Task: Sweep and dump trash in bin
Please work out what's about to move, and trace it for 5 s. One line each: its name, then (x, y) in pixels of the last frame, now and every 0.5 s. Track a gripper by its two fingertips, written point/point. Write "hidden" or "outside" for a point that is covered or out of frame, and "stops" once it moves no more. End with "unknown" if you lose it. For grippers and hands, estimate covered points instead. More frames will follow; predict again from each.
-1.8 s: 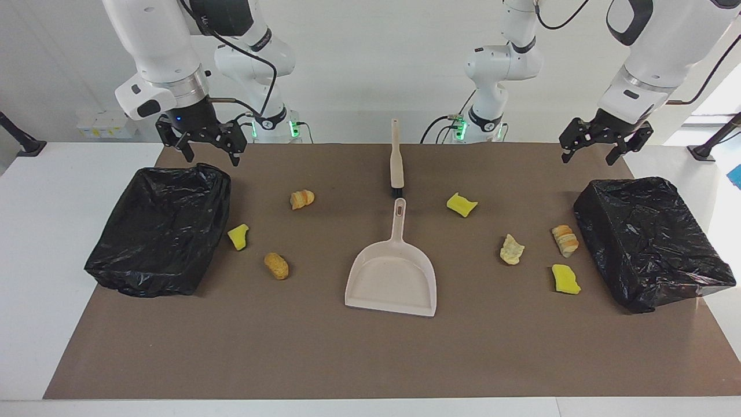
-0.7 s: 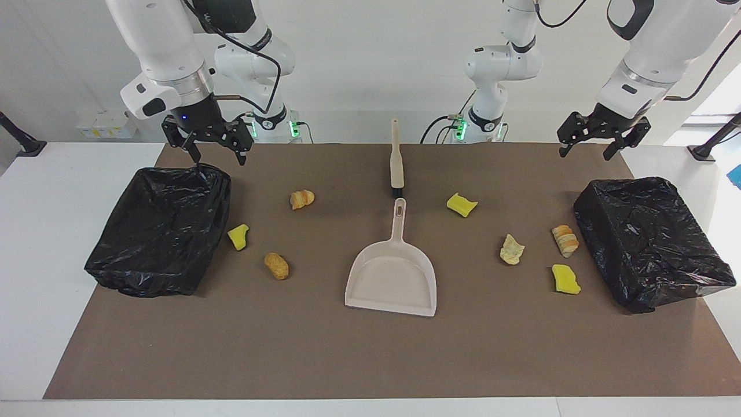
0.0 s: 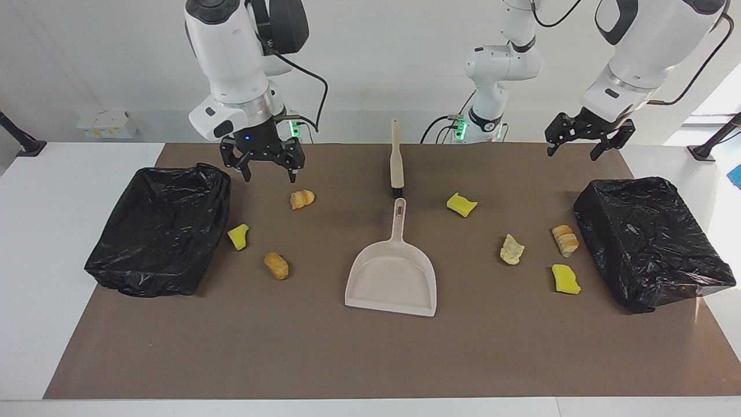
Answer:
beige dustpan: (393, 271) (393, 271) (393, 271) (393, 271) (393, 271) (393, 273) (384, 280) (372, 285) (367, 269) (367, 251) (381, 235)
beige hand brush: (396, 161) (396, 161) hidden hidden hidden hidden hidden (394, 163) (419, 170) (468, 185) (564, 217)
robot's left gripper: (552, 153)/(592, 157) (518, 159)/(555, 166) (461, 160)/(492, 169) (427, 149)/(455, 158) (385, 137)/(411, 144) (380, 139)/(406, 145) (386, 142)/(400, 144) (394, 144)/(401, 145) (422, 150)/(430, 150) (482, 168)/(490, 166) (551, 188)/(560, 185)
robot's right gripper: (250, 179)/(291, 181) (314, 223)/(351, 227) (370, 234)/(404, 239) (387, 235)/(419, 239) (386, 236)/(417, 240) (392, 240)/(404, 242) (365, 249)/(377, 247) (333, 257)/(342, 250) (326, 254)/(329, 244) (342, 238)/(342, 228) (347, 234)/(347, 224)

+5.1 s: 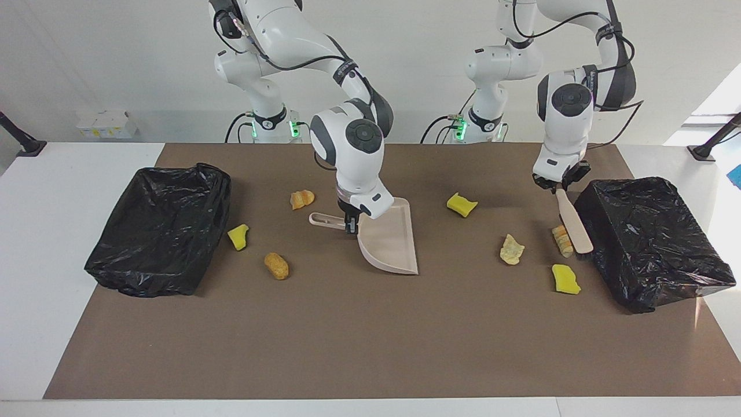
beige hand brush: (571, 221) (585, 240) (540, 246) (527, 252) (544, 274) (520, 272) (486, 256) (480, 245) (492, 233) (504, 220) (491, 215)
yellow sponge scrap: (565, 279) (562, 280) (533, 289) (517, 297) (515, 298) (489, 285) (455, 264) (443, 254) stops
pale bread piece: (511, 249) (509, 249) (497, 252) (483, 254) (480, 255) (480, 255) (469, 244) (462, 236) (462, 237) (462, 237) (452, 238)
striped croissant piece: (565, 240) (561, 240) (519, 243) (498, 243) (496, 243) (496, 243) (489, 237) (486, 234) (486, 235) (486, 235) (475, 234)
robot's left gripper: (556, 194)/(565, 191) (570, 213)/(578, 211) (525, 220)/(533, 218) (508, 222)/(516, 221) (541, 239)/(551, 239) (527, 248)/(536, 251) (494, 224)/(501, 229) (515, 221)/(523, 226) (537, 203)/(545, 206) (509, 187)/(518, 188) (475, 187)/(483, 186)

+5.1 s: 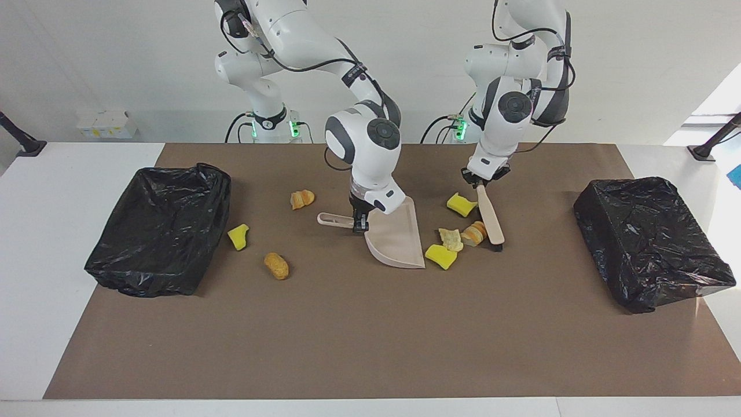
beige hand brush: (489, 214) (481, 227) (450, 238) (419, 214) (449, 192) (471, 174) (453, 191) (436, 208) (420, 210) (447, 220) (453, 216)
yellow sponge scrap: (462, 205) (462, 205) (462, 205) (462, 205) (462, 205) (462, 205) (444, 214) (427, 221) (412, 224) (413, 226) (405, 228)
yellow sponge scrap: (441, 256) (438, 258) (425, 257) (391, 242) (391, 242) (394, 242) (395, 240) (396, 237) (394, 237) (394, 237) (384, 238)
pale bread piece: (450, 239) (439, 239) (409, 234) (377, 225) (376, 225) (377, 226) (379, 223) (380, 221) (380, 221) (378, 221) (368, 222)
striped croissant piece: (474, 234) (461, 239) (430, 240) (393, 224) (394, 222) (395, 223) (395, 221) (396, 219) (394, 219) (394, 219) (386, 220)
robot's left gripper: (475, 187)/(482, 186) (466, 210)/(474, 209) (433, 203)/(441, 205) (420, 187)/(428, 189) (442, 160)/(451, 160) (447, 151)/(454, 146) (437, 169)/(444, 166) (418, 184)/(425, 183) (408, 188)/(415, 188) (432, 193)/(439, 193) (439, 188)/(446, 187)

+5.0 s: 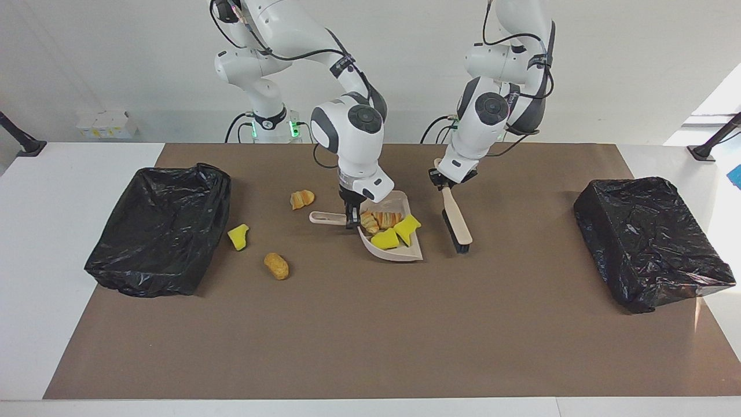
beige dustpan: (383, 225) (352, 217) (298, 210) (218, 203) (156, 204) (130, 207) (130, 206) (127, 193) (109, 178) (130, 187) (207, 216)
beige hand brush: (454, 217) (432, 201) (413, 180) stops
yellow sponge scrap: (406, 228) (379, 219) (328, 214) (249, 208) (184, 211) (161, 223) (176, 231) (177, 232) (172, 231) (169, 236) (167, 237)
yellow sponge scrap: (386, 239) (355, 233) (301, 228) (220, 221) (152, 220) (126, 224) (147, 230) (155, 223) (161, 248) stops
pale bread piece: (369, 222) (339, 215) (286, 209) (208, 201) (145, 199) (125, 199) (162, 205) (174, 202) (178, 213) (175, 230) (173, 234)
striped croissant piece: (388, 220) (359, 212) (309, 206) (235, 198) (173, 199) (151, 203) (180, 212) stops
robot's left gripper: (439, 189)/(447, 188) (419, 174)/(426, 174) (398, 156)/(405, 155) (397, 160)/(407, 159) (410, 177)/(436, 172) (446, 191)/(476, 189) (493, 204)/(526, 205) (524, 183)/(559, 185) (540, 176)/(577, 178) (543, 178)/(580, 181) (549, 169)/(589, 172)
robot's right gripper: (349, 228)/(348, 219) (316, 223)/(316, 213) (267, 218)/(268, 208) (179, 207)/(181, 197) (104, 201)/(109, 191) (83, 197)/(89, 187) (84, 194)/(90, 183) (82, 173)/(88, 162) (59, 155)/(66, 144) (75, 157)/(85, 148) (171, 183)/(184, 178)

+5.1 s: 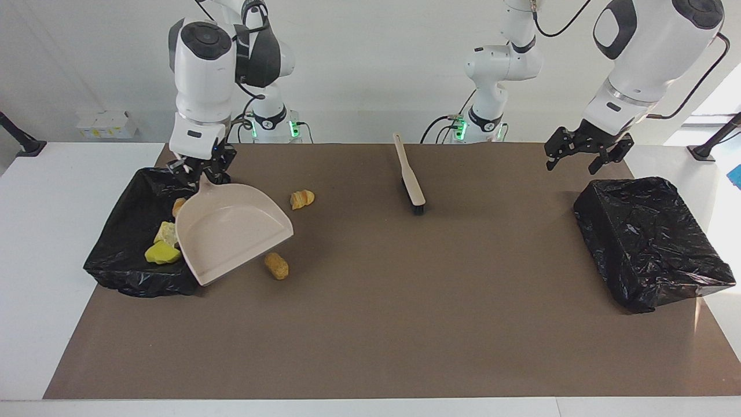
beige dustpan: (229, 224) (311, 257) (380, 263) (416, 271) (430, 269) (431, 270) (433, 270) (433, 270) (430, 271) (425, 273) (419, 277)
robot's right gripper: (196, 190)/(210, 185) (291, 219)/(304, 216) (369, 228)/(381, 228) (404, 237)/(415, 237) (417, 236)/(428, 235) (417, 237)/(429, 236) (417, 237)/(428, 236) (418, 236)/(429, 234) (417, 236)/(428, 235) (414, 239)/(426, 238) (404, 245)/(421, 244)

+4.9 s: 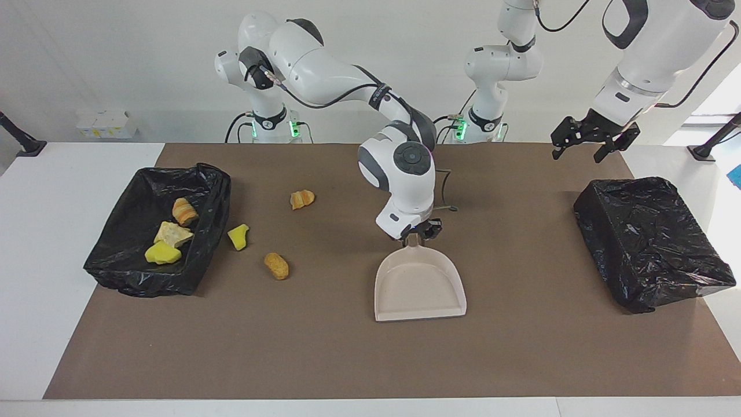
beige hand brush: hidden hidden (410, 177) (410, 177) (410, 177) (410, 177) (410, 177) (404, 175) (380, 168) (347, 170) (314, 170)
robot's left gripper: (558, 156)/(596, 159) (558, 156)/(596, 159) (558, 156)/(596, 159) (558, 156)/(596, 159) (558, 156)/(596, 159) (558, 156)/(596, 159) (560, 160)/(600, 163) (565, 162)/(605, 167) (559, 172)/(599, 177) (503, 200)/(542, 207) (429, 230)/(464, 233)
robot's right gripper: (405, 244)/(421, 244) (395, 240)/(429, 239) (384, 191)/(420, 189) (379, 152)/(408, 147) (380, 149)/(407, 144) (389, 154)/(411, 149) (390, 152)/(409, 148) (396, 151)/(403, 150) (380, 137)/(388, 137) (356, 134)/(364, 137) (335, 142)/(341, 147)

